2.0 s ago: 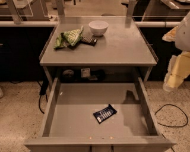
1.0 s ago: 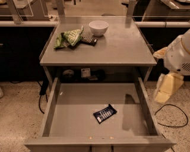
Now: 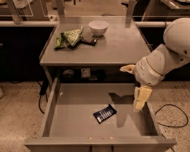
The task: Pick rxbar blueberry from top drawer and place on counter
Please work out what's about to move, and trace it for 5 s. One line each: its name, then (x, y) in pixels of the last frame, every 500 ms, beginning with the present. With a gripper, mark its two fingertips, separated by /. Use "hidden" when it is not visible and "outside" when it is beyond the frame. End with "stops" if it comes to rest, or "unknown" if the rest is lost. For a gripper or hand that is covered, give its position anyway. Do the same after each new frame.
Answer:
robot gripper with yellow fingers: (120, 69)/(136, 111) (117, 70)/(136, 111) (113, 73)/(134, 111) (109, 77)/(130, 112) (104, 81)/(125, 115) (100, 90)/(119, 123) (96, 97)/(113, 131) (95, 104)/(112, 135) (94, 104)/(112, 137) (94, 105)/(111, 137) (94, 106)/(110, 136)

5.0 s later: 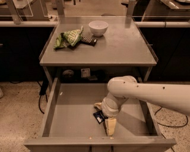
dark blue rxbar blueberry: (105, 114) (105, 115) (106, 115) (107, 114) (107, 109) (107, 102) (105, 91) (106, 78) (105, 69) (104, 60) (104, 48)
robot gripper with yellow fingers: (94, 106)/(110, 136) (95, 111)/(104, 127) (96, 112)/(102, 124) (97, 110)/(104, 122) (97, 106)/(104, 118) (97, 98)/(104, 111) (95, 88)/(104, 101) (94, 76)/(103, 89) (93, 69)/(102, 81) (92, 61)/(102, 71) (92, 50)/(102, 58)

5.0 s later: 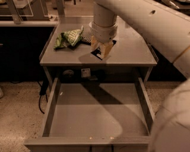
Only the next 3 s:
dark blue rxbar blueberry: (104, 48) (107, 44) (110, 43) (111, 44) (109, 43) (109, 44) (109, 47)
robot gripper with yellow fingers: (92, 50)/(102, 58) (97, 45)/(106, 53) (101, 43)/(109, 51) (102, 43)/(109, 52) (99, 42)/(107, 50) (100, 42)/(107, 51) (100, 42)/(108, 53)

